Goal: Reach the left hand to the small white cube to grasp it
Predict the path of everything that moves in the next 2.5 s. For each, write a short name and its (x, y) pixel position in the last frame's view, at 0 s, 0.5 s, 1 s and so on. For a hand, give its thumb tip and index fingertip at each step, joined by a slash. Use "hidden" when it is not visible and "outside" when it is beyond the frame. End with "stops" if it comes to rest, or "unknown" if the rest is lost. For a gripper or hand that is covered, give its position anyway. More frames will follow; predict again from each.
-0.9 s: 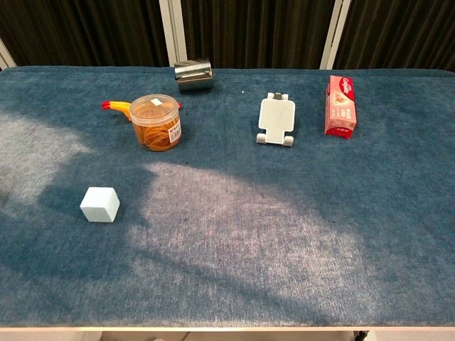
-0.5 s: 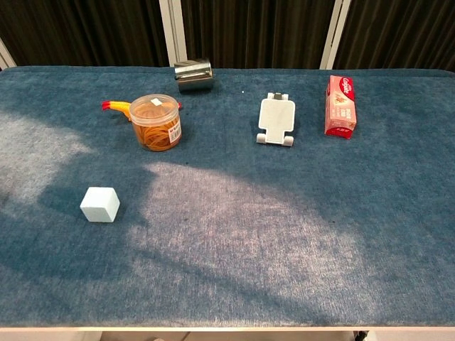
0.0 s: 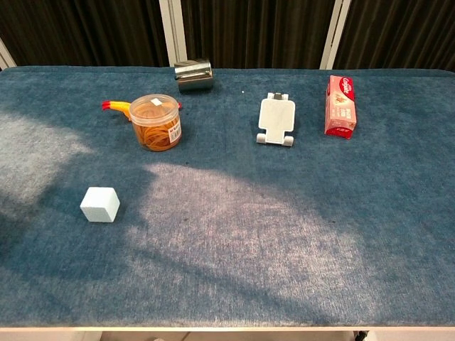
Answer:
small white cube: (100, 205) (100, 205) (100, 205) (100, 205) (100, 206) (100, 187)
left robot hand: outside (44, 213)/(77, 137) (64, 226)/(94, 168) (81, 231)/(103, 185) (97, 226)/(111, 192) (102, 204)/(114, 174)

